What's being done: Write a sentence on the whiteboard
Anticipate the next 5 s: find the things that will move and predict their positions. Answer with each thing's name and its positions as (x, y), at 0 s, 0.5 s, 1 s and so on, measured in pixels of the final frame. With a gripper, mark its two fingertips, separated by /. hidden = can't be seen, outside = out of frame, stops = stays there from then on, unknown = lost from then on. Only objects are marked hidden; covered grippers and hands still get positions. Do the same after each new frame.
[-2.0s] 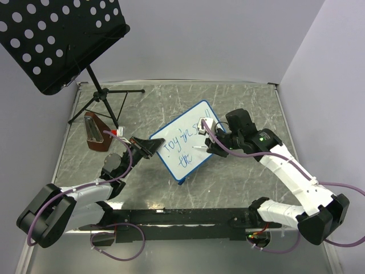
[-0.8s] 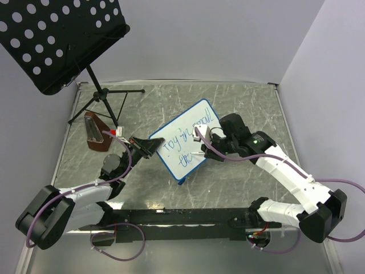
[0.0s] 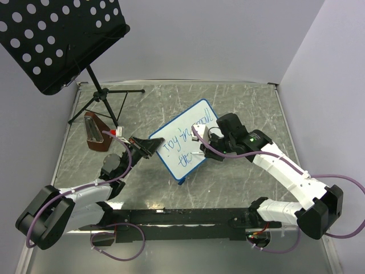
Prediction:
white marker pen: (204, 154) (205, 157) (204, 153) (204, 153) (205, 152) (207, 154) (208, 151) (208, 147) (207, 148) stops
robot's right gripper: (205, 156)/(206, 154) (207, 159)/(207, 157) (205, 156)/(206, 154) (205, 152)/(205, 150) (206, 152)/(207, 150) (209, 158)/(209, 156) (211, 151)/(212, 150) (209, 149)/(210, 148) (208, 151)/(208, 149) (209, 154)/(210, 152) (210, 152)/(211, 151)

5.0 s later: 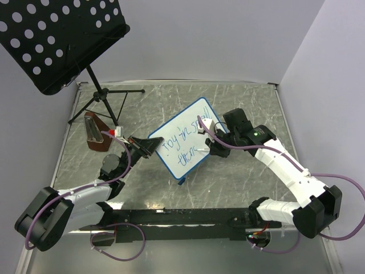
white marker pen: (209, 150) (208, 148) (209, 146) (210, 145) (211, 143) (211, 142) (211, 144) (212, 146) (214, 148) (212, 147) (214, 142)
robot's right gripper: (210, 153)/(211, 151) (209, 147)/(209, 146) (212, 154)/(213, 152) (209, 160)/(210, 158) (212, 146)/(213, 144) (212, 144)/(213, 143) (211, 147)/(211, 145) (214, 150)/(214, 148) (215, 151)/(215, 150) (212, 153)/(212, 151) (215, 146)/(216, 144)

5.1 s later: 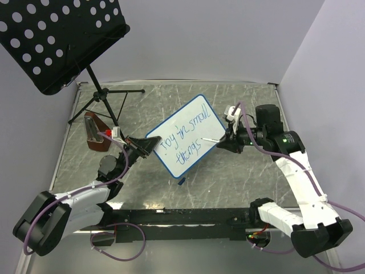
blue-framed whiteboard: (186, 136) (183, 133) (178, 125) (179, 117) (182, 114) (183, 114) (183, 114) (182, 116) (184, 123) stops
white marker pen: (214, 141) (222, 138) (224, 140) stops
robot's left gripper: (159, 136)/(159, 136) (156, 133)/(156, 133) (153, 123)/(153, 123) (157, 111)/(157, 112) (161, 106)/(161, 106) (161, 107)/(161, 107) (159, 108)/(160, 108) (158, 110)/(158, 110) (160, 114)/(160, 114) (160, 107)/(160, 107) (163, 112)/(163, 112)
robot's right gripper: (217, 144)/(217, 143) (223, 142)/(224, 140) (225, 143)/(226, 142) stops

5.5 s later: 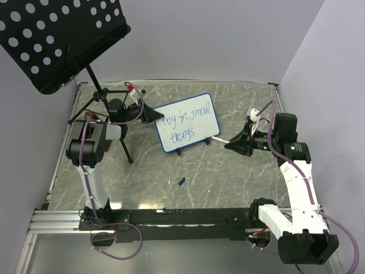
white marker pen: (224, 141) (224, 141) (224, 141) (224, 141) (225, 140) (226, 140) (226, 139) (226, 141) (223, 144) (211, 155) (207, 160)
robot's left gripper: (162, 114)/(163, 115) (160, 113)/(163, 115) (149, 103)/(158, 106) (142, 92)/(156, 96) (170, 149)/(182, 155) (172, 180)/(182, 185) (179, 180)/(185, 184) (182, 182)/(182, 182) (176, 177)/(176, 177) (179, 167)/(179, 167) (185, 167)/(185, 168)
robot's right gripper: (225, 145)/(226, 143) (225, 145)/(226, 143) (225, 145)/(226, 143) (225, 144)/(226, 143) (226, 143)/(227, 142) (227, 143)/(227, 142) (227, 143)/(227, 142) (227, 143)/(228, 142) (229, 145)/(229, 144) (213, 159)/(213, 158) (209, 164)/(209, 163)

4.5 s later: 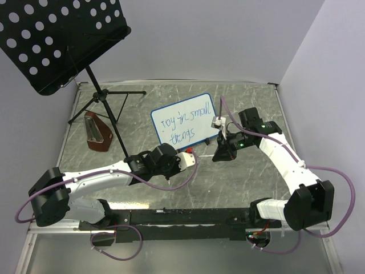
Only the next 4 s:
white marker pen: (210, 156) (207, 160) (206, 162) (205, 162) (205, 164) (207, 166) (206, 167) (211, 174) (216, 179)
blue marker cap: hidden hidden hidden hidden hidden hidden (195, 172) (200, 179) (204, 184)
robot's left gripper: (179, 167)/(179, 167) (185, 167)/(185, 168) (187, 166)/(187, 166) (188, 167)/(188, 167) (193, 168)/(193, 168) (196, 171)/(196, 171) (192, 152)/(197, 166) (161, 153)/(175, 166) (150, 146)/(166, 151)
robot's right gripper: (213, 159)/(213, 158) (209, 164)/(209, 163) (208, 165)/(208, 164) (207, 166)/(207, 165) (206, 168)/(206, 167) (207, 171)/(207, 170) (205, 172)/(206, 171) (208, 172)/(212, 168) (222, 144)/(236, 132)

